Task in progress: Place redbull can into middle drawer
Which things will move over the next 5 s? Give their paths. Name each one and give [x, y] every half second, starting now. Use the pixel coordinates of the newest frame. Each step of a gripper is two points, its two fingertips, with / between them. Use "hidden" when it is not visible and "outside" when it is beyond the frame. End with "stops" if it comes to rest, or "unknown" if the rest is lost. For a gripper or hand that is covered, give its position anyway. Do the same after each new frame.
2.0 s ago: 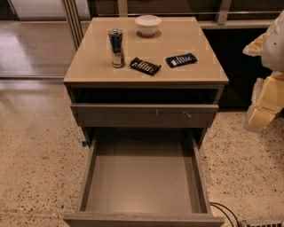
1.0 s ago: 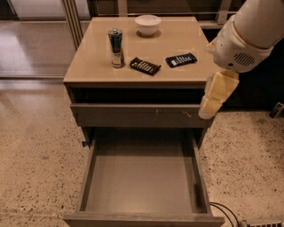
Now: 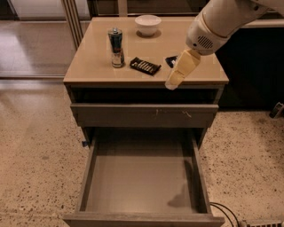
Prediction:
robot gripper with yellow fingers: [170, 86]/[185, 40] [161, 83]/[177, 40] [152, 79]/[169, 39] [142, 75]/[159, 37] [127, 70]/[145, 35] [119, 67]/[136, 34] [115, 66]/[133, 34] [110, 60]/[127, 31] [105, 54]/[121, 27] [104, 54]/[119, 28] [103, 54]/[118, 29]

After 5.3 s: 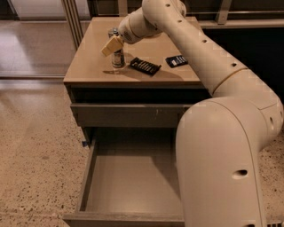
blue and silver Red Bull can: [117, 48] [116, 48] [116, 48] [116, 45] [120, 42] [124, 41] [130, 45] [130, 49] [134, 62] [139, 80] [142, 98]
robot gripper with yellow fingers: [102, 54]/[117, 30] [103, 51]/[115, 32] [104, 48]/[114, 34] [105, 45]/[113, 33] [109, 41]/[116, 28] [112, 40]/[120, 26] [117, 45]/[124, 30] [118, 49]/[125, 33] [121, 61]/[129, 47] [125, 79]/[134, 65] [128, 97]/[137, 84]

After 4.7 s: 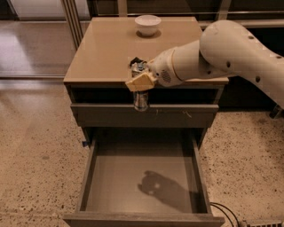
blue and silver Red Bull can: [140, 86] [142, 101] [143, 110] [143, 121] [145, 137] [149, 150] [151, 159] [149, 162] [145, 170] [142, 175] [142, 175]
robot gripper with yellow fingers: [127, 85]/[135, 71] [129, 99]/[137, 86] [130, 106]/[138, 94] [131, 119]/[139, 106] [133, 136]/[142, 123] [137, 148]/[147, 136] [140, 156]/[150, 146] [139, 159]/[149, 149] [137, 167]/[146, 157] [135, 173]/[144, 163] [134, 173]/[144, 163]

